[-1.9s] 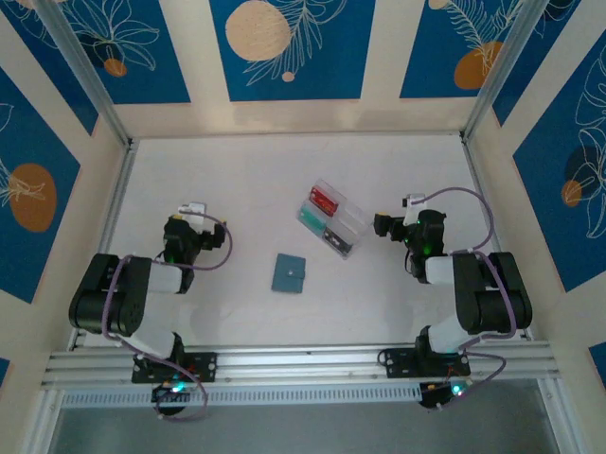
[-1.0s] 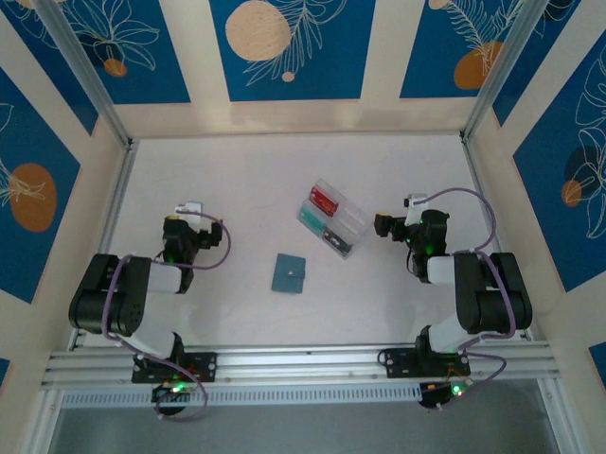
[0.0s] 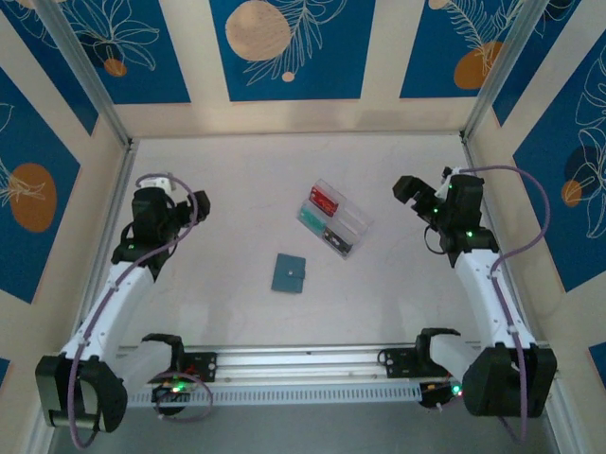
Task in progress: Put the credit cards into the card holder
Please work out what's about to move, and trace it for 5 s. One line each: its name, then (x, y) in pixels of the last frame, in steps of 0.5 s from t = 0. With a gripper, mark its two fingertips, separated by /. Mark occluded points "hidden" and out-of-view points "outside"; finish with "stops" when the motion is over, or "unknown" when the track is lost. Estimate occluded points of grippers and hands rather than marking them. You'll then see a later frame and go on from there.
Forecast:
teal card holder: (289, 273) (289, 273) (289, 273) (289, 273) (288, 273) (288, 273) (290, 276) (295, 284) (298, 288) stops
robot's left gripper: (173, 204)/(200, 195) (241, 251)/(252, 249) (271, 257)/(278, 256) (276, 262)/(280, 261) (275, 263)/(278, 263) (276, 263)/(278, 263) (279, 264)/(279, 264) (279, 275)/(279, 275) (285, 282)/(285, 282) stops
robot's right gripper: (400, 184)/(425, 201) (322, 246)/(352, 247) (299, 262)/(314, 261) (289, 269)/(301, 268) (283, 271)/(297, 270) (288, 272)/(295, 271) (294, 273)/(295, 273) (322, 277)/(323, 277) (332, 279)/(348, 280) (296, 277)/(304, 277) (304, 286)/(315, 287)

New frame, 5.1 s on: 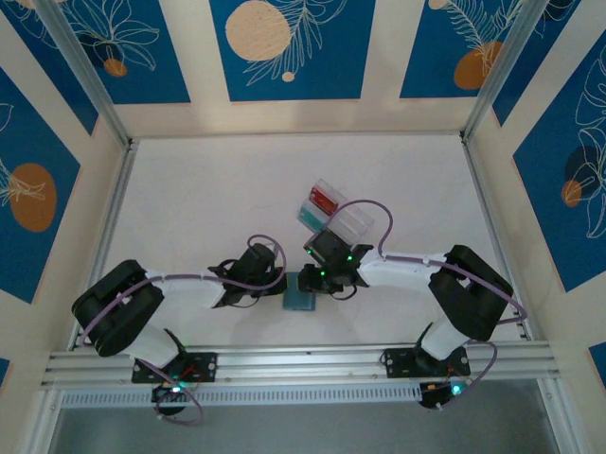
teal card holder: (299, 291) (300, 291) (301, 291) (303, 292) (305, 292) (310, 291) (324, 285) (318, 285) (313, 285) stops
robot's left gripper: (285, 282)/(285, 282) (286, 282)/(286, 282) (286, 282)/(286, 282) (287, 284)/(287, 284) (290, 284)/(290, 284) (287, 288)/(290, 288) (265, 298)/(270, 297) (254, 308)/(259, 307) (251, 307)/(259, 305) (248, 305)/(263, 300) (247, 298)/(263, 290)
robot's right gripper: (303, 286)/(313, 286) (303, 286)/(309, 286) (303, 282)/(306, 282) (305, 284)/(311, 284) (306, 282)/(309, 282) (313, 280)/(314, 280) (313, 271)/(314, 271) (294, 275)/(296, 273) (279, 289)/(293, 285) (274, 294)/(298, 289) (276, 299)/(302, 291)

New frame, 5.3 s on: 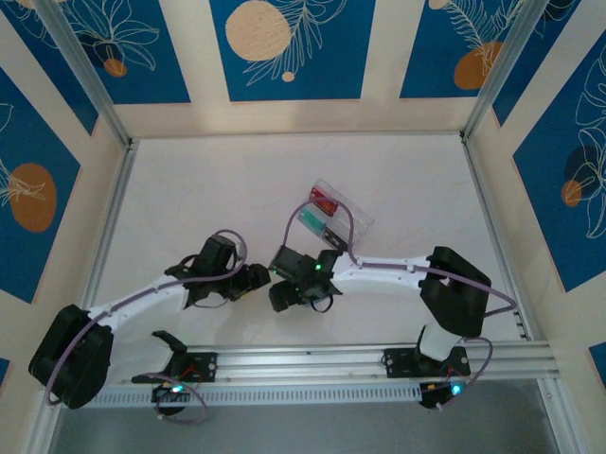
teal card holder: (309, 286) (306, 288) (296, 286) (289, 282) (285, 278) (289, 279) (293, 278) (294, 277) (298, 278) (302, 278) (307, 281)
robot's left gripper: (254, 288)/(269, 280) (256, 286)/(271, 278) (255, 282)/(272, 275) (247, 280)/(265, 271) (239, 275)/(257, 267) (245, 269)/(262, 260) (259, 261)/(275, 251) (269, 263)/(279, 257) (276, 263)/(281, 260) (281, 269)/(281, 269) (287, 272)/(287, 272)
robot's right gripper: (280, 301)/(306, 291) (287, 300)/(299, 295) (284, 295)/(287, 293) (278, 291)/(281, 289) (278, 287)/(279, 287) (292, 292)/(293, 291) (297, 289)/(298, 288) (297, 287)/(298, 286) (295, 287)/(296, 287) (289, 299)/(305, 288) (304, 283)/(308, 281)

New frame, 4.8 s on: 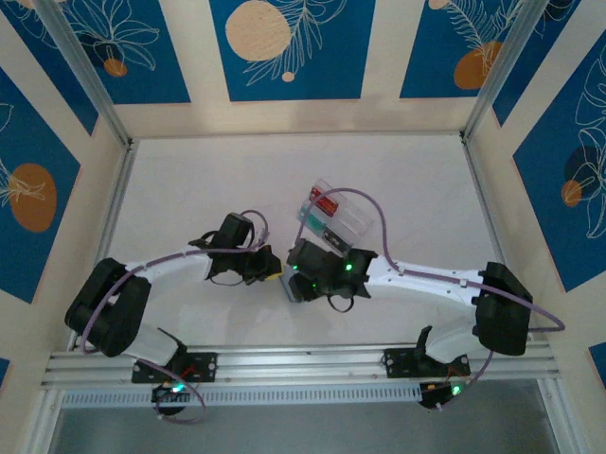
teal card holder: (305, 279) (309, 284) (305, 289) (301, 290) (304, 288) (305, 289) (308, 289) (310, 289) stops
robot's left gripper: (284, 272)/(284, 272) (290, 273)/(290, 273) (282, 280)/(282, 280) (268, 284)/(277, 281) (262, 284)/(273, 281) (262, 280)/(274, 277) (270, 283)/(278, 281) (272, 285)/(277, 284) (272, 286)/(278, 285) (272, 286)/(277, 285) (283, 277)/(285, 277)
robot's right gripper: (297, 287)/(308, 281) (304, 283)/(307, 282) (304, 284)/(307, 284) (301, 283)/(305, 283) (302, 284)/(307, 283) (296, 287)/(310, 283) (295, 287)/(310, 283) (297, 286)/(316, 282) (301, 287)/(328, 280) (301, 288)/(327, 280) (306, 286)/(322, 282)

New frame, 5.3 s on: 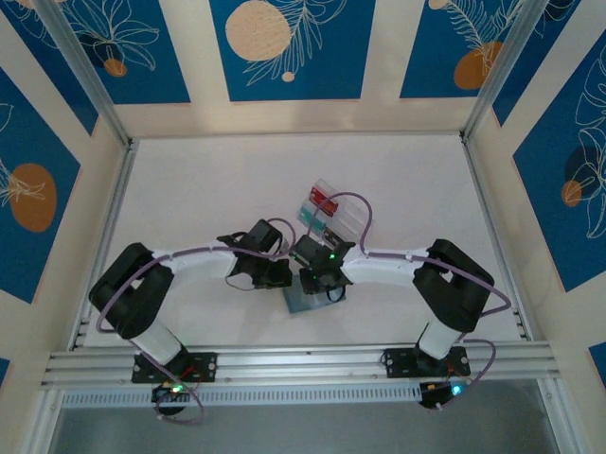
teal card holder: (313, 289) (312, 290) (312, 290) (312, 290) (310, 290) (307, 289) (304, 284) stops
robot's left gripper: (289, 285)/(291, 284) (289, 287)/(290, 287) (289, 287)/(291, 287) (290, 287)/(291, 288) (288, 291)/(289, 291) (277, 275)/(279, 275) (280, 272)/(283, 271) (283, 278)/(285, 278) (281, 284)/(282, 284) stops
robot's right gripper: (310, 284)/(320, 282) (318, 282)/(330, 280) (327, 281)/(341, 277) (312, 268)/(316, 267) (306, 284)/(313, 283) (298, 285)/(311, 284) (293, 277)/(303, 279) (292, 275)/(303, 279) (291, 274)/(303, 277) (313, 238)/(338, 236) (337, 240)/(363, 226)

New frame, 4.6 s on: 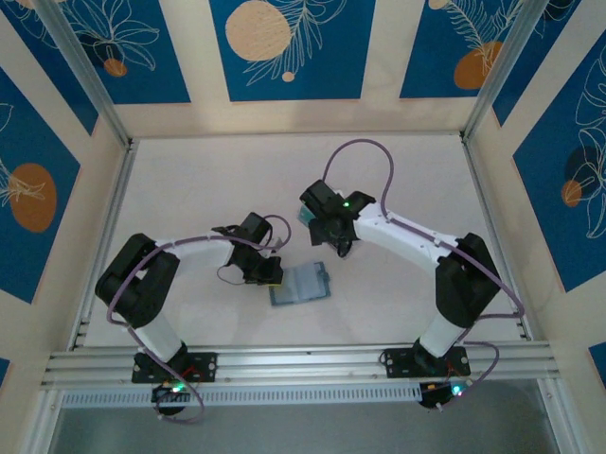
clear plastic card tray: (334, 219) (334, 219) (336, 217) (338, 215) (340, 214) (341, 213) (344, 207) stops
black credit card: (337, 242) (337, 242) (340, 241) (344, 239) (346, 237) (346, 236) (343, 232) hidden hidden (312, 261) (309, 266)
robot's right gripper: (321, 235)/(347, 230) (337, 239)/(363, 225) (338, 239)/(360, 225) (344, 235)/(359, 225) (347, 232)/(357, 225) (349, 227)/(355, 224) (348, 226)/(350, 225) (349, 226)/(349, 226) (346, 217)/(346, 216) (322, 236)/(323, 235) (304, 269)/(305, 269)

